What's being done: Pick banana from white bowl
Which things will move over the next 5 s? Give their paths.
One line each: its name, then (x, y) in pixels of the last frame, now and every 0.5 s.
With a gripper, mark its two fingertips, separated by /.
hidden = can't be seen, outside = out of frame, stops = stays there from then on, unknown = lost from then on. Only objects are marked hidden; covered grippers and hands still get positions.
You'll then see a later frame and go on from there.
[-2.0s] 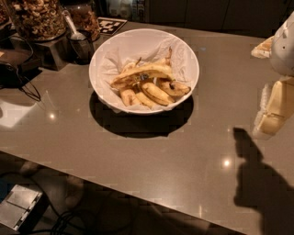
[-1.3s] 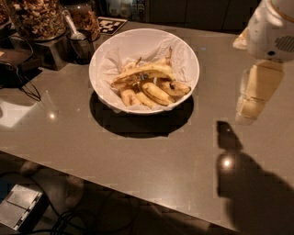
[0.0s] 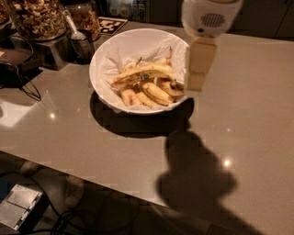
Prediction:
robot gripper: (192, 95)/(187, 27) (166, 86)/(164, 23) (147, 80)/(148, 20) (139, 80)/(140, 28) (137, 82)/(139, 40) (140, 85)/(142, 50) (143, 88)/(145, 60) (144, 83)/(145, 68) stops

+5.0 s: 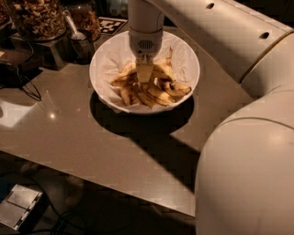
robot gripper: (144, 83)/(145, 68) (144, 83)/(145, 68) (144, 83)/(145, 68) (144, 83)/(145, 68) (144, 84)/(145, 67) (144, 94)/(145, 54) (143, 98)/(145, 50) (142, 98)/(144, 51) (141, 98)/(143, 53) (140, 91)/(142, 63) (140, 85)/(141, 70)

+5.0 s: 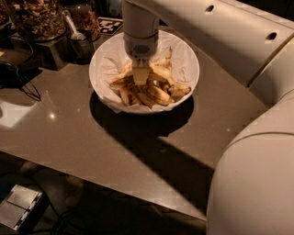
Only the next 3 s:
ripe yellow banana: (143, 77) (143, 80) (148, 72) (155, 72) (162, 72) (167, 74) (171, 77)
robot gripper: (140, 85)/(141, 70) (140, 87)/(141, 72) (145, 79)/(147, 65) (152, 80)/(153, 64) (158, 80)/(159, 64) (162, 82)/(164, 66) (166, 85)/(168, 68)

